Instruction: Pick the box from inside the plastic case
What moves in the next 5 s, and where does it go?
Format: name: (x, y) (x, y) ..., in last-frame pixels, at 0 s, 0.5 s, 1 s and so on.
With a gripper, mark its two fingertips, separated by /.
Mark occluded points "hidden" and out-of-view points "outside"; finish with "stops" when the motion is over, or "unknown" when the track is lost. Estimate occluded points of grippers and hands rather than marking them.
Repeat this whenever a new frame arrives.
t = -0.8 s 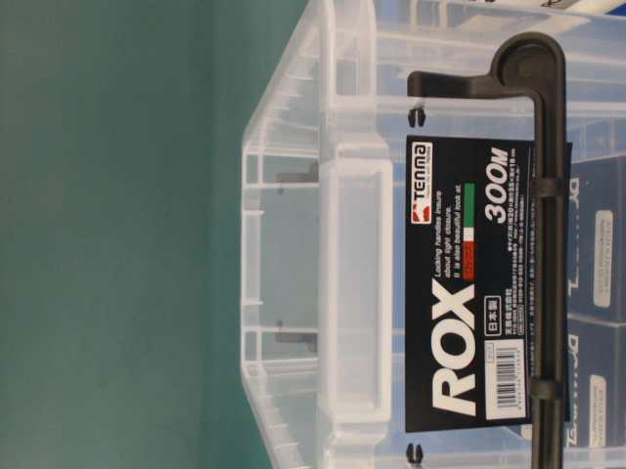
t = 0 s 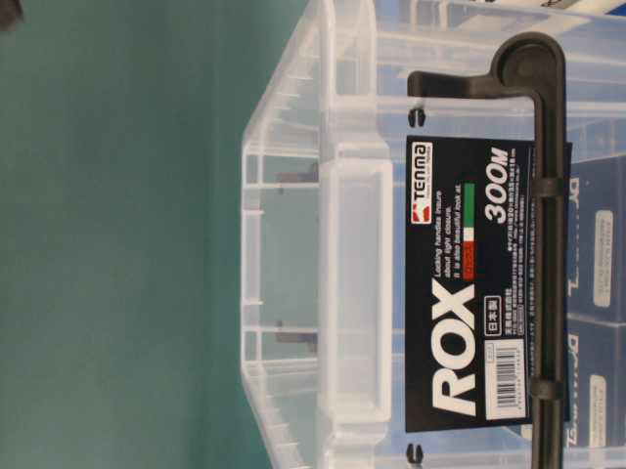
small dark box with white label: (528, 387) (528, 387) (528, 387) (528, 387) (528, 387) (526, 388) (524, 390) (521, 390) (459, 368) (161, 275) hidden
black robot gripper: (21, 17)/(15, 10) (153, 181)/(148, 173) (291, 277)/(288, 269) (376, 342)/(365, 331) (492, 383)/(455, 356) (506, 387)/(469, 361) (519, 392)/(483, 366) (532, 395)/(497, 371) (460, 373)/(436, 353) (157, 275)/(147, 264) outside

